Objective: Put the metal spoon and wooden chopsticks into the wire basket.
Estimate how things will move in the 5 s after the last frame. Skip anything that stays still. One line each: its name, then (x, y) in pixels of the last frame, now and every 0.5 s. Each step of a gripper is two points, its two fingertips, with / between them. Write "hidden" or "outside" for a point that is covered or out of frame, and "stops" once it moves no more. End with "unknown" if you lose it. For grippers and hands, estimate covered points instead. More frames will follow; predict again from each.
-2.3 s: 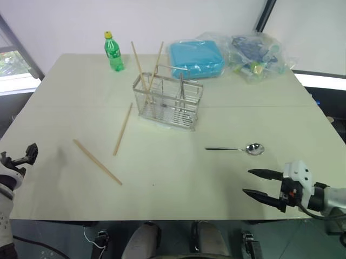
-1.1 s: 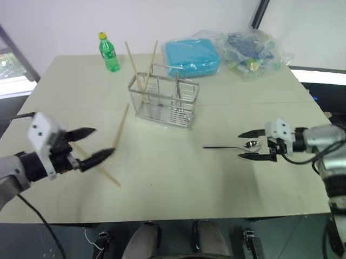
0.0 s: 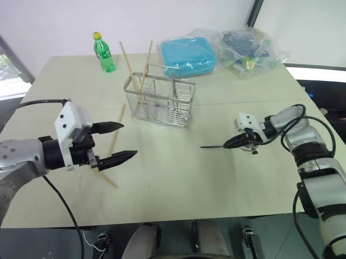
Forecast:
metal spoon: (230, 146) (230, 146) (230, 146) (221, 144) (192, 89) (169, 64) (167, 87) (173, 86) (179, 86) stops
wooden chopstick: (91, 165) (91, 165) (91, 165) (91, 165) (90, 166) (88, 167) (87, 167) (91, 165) (96, 162) (97, 162) (80, 138)
left gripper: (124, 126)/(137, 152) (124, 120)/(137, 145) (128, 120)/(141, 146) (126, 113)/(140, 139) (125, 105)/(139, 130) (122, 99)/(138, 123) (93, 88)/(114, 101) (59, 97)/(82, 95) (69, 136)/(83, 134) (74, 142)/(82, 139) (59, 119)/(63, 117)
right gripper: (224, 144)/(223, 147) (222, 137)/(222, 147) (223, 142)/(223, 147) (216, 141)/(215, 143) (190, 88)/(187, 90) (176, 52)/(166, 56) (189, 45)/(171, 58) (196, 73)/(189, 97) (192, 144)/(196, 171) (195, 140)/(195, 165) (196, 137)/(195, 161)

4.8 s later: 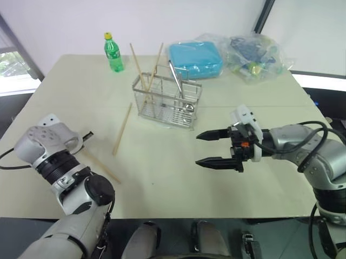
metal spoon: (181, 86) (183, 86) (180, 86) (177, 86) (175, 86) (173, 86) (175, 86) stops
wooden chopstick: (97, 161) (54, 103) (115, 23) (140, 60) (139, 74) (135, 75) (138, 75) stops
wooden chopstick: (123, 129) (123, 129) (121, 129) (118, 129) (116, 130) (115, 131) (117, 130) (118, 129) (112, 125) (84, 93) (78, 34)
left gripper: (77, 145)/(81, 142) (32, 80)/(37, 79) (99, 0)/(105, 0) (128, 8)/(139, 10) (107, 5)/(125, 7) (99, 52)/(111, 54) (114, 103)/(124, 106) (119, 116)/(127, 119) (112, 115)/(116, 116) (79, 81)/(83, 82) (64, 8)/(69, 9)
right gripper: (196, 138)/(195, 162) (196, 136)/(195, 160) (204, 115)/(196, 135) (222, 92)/(207, 106) (222, 89)/(206, 103) (205, 112)/(197, 134) (195, 128)/(190, 153) (194, 128)/(188, 153) (195, 124)/(188, 148) (198, 107)/(191, 129) (208, 85)/(196, 104)

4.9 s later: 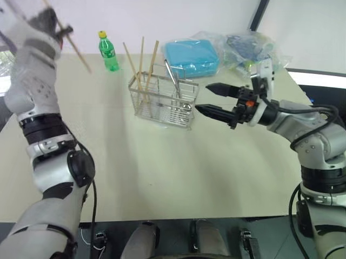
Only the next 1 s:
wooden chopstick: (64, 31) (135, 45) (146, 75)
left gripper: (49, 8)/(54, 10) (124, 8)/(129, 7) (130, 36)/(156, 35)
right gripper: (205, 86)/(195, 106) (216, 80)/(203, 97) (221, 81)/(205, 97)

